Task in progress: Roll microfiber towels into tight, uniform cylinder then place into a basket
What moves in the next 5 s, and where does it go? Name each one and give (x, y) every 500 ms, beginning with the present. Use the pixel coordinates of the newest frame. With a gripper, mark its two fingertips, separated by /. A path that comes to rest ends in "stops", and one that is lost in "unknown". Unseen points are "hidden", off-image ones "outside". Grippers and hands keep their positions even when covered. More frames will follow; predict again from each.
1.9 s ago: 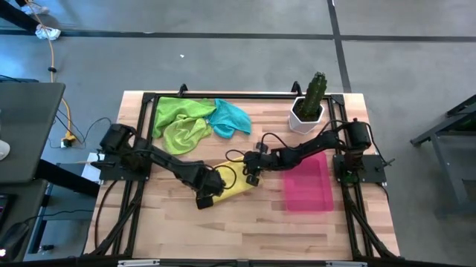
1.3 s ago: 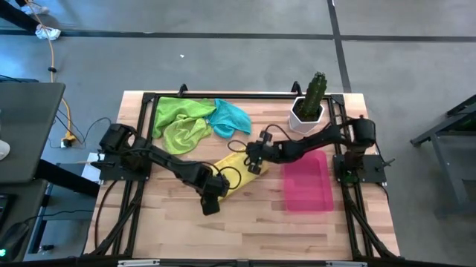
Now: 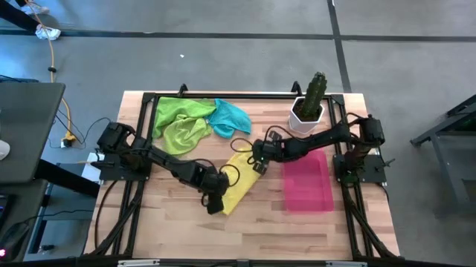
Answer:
robot's left gripper: (222, 194)/(223, 199) (222, 191)/(222, 197) (221, 194)/(222, 200) (233, 197)/(233, 203) (222, 188)/(221, 194) (218, 187)/(218, 193) (225, 195)/(226, 200) (227, 197)/(226, 203) (228, 191)/(223, 196) (230, 186)/(226, 196) (229, 193)/(222, 200)
robot's right gripper: (257, 153)/(259, 148) (256, 169)/(259, 165) (256, 164)/(259, 160) (251, 155)/(252, 151) (250, 170)/(252, 165) (248, 180)/(250, 175) (251, 175)/(252, 170) (259, 174)/(259, 169) (264, 185)/(263, 179) (261, 188)/(261, 182) (261, 191)/(261, 185)

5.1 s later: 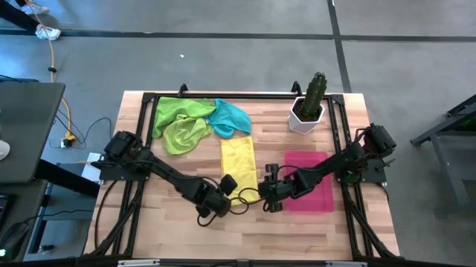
robot's right gripper: (261, 191)/(260, 185) (260, 191)/(259, 185) (262, 198)/(260, 192) (261, 202)/(257, 197) (260, 197)/(255, 192) (257, 195)/(257, 194) stops

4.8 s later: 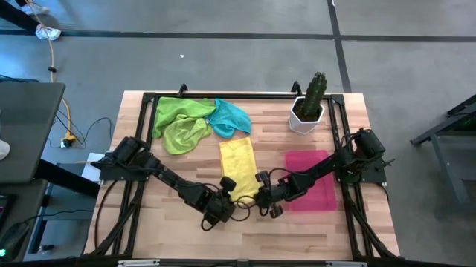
yellow microfiber towel: (239, 171) (233, 177) (233, 176) (232, 175) (232, 175) (234, 175) (233, 176) (229, 174) (227, 171) (225, 168) (222, 168)
robot's left gripper: (231, 200)/(231, 200) (229, 207)/(229, 207) (226, 205)/(226, 205) (226, 205)/(226, 205) (226, 205)/(226, 205) (226, 205)/(226, 206) (226, 207)/(226, 207) (220, 203)/(220, 203) (218, 201)/(218, 201) stops
robot's right gripper: (257, 196)/(257, 196) (255, 200)/(255, 200) (255, 201)/(254, 198) (258, 201)/(254, 195) (256, 202)/(252, 199) (255, 203)/(254, 203) (254, 203)/(254, 203) (248, 201)/(248, 201) (245, 192)/(245, 192) (246, 185)/(246, 185) (243, 182)/(243, 182)

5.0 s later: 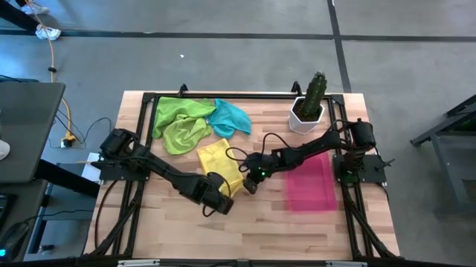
robot's left gripper: (218, 197)/(219, 198) (211, 195)/(213, 195) (211, 191)/(213, 192) (222, 194)/(224, 195) (231, 194)/(231, 196) (228, 197)/(227, 203) (229, 192)/(227, 199) (225, 188)/(224, 194) (220, 189)/(220, 190) stops
robot's right gripper: (243, 182)/(243, 182) (240, 179)/(240, 179) (241, 182)/(241, 182) (240, 183)/(240, 183) (240, 177)/(240, 177) (240, 175)/(240, 175) (240, 175)/(240, 175) (240, 175)/(240, 175) (241, 175)/(241, 175) (240, 176)/(241, 175) (246, 191)/(244, 187)

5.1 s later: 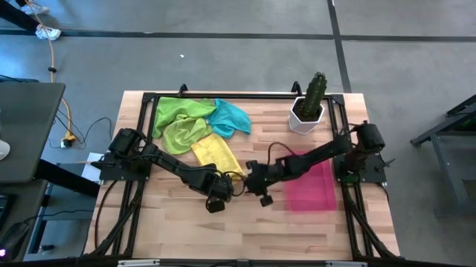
robot's right gripper: (245, 191)/(243, 187) (240, 178)/(239, 174) (239, 176)/(239, 171) (238, 187)/(237, 183) (237, 175)/(236, 171) (237, 167)/(237, 163) (238, 179)/(238, 175) (238, 181)/(237, 175) (238, 180)/(236, 170) (240, 177)/(240, 175) (243, 188)/(243, 188)

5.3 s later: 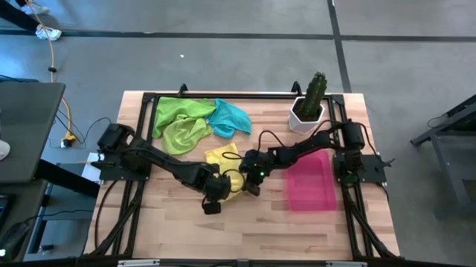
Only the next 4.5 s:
yellow microfiber towel: (226, 171) (227, 170) (227, 170) (227, 169) (227, 168) (226, 168) (226, 168) (225, 168) (223, 176) (222, 181)
robot's left gripper: (221, 192)/(221, 195) (228, 195)/(227, 201) (227, 194)/(227, 204) (224, 192)/(225, 201) (220, 188)/(221, 197) (221, 192)/(221, 201) (220, 189)/(221, 196) (218, 196)/(218, 196) (221, 205)/(221, 205) (223, 212)/(223, 212)

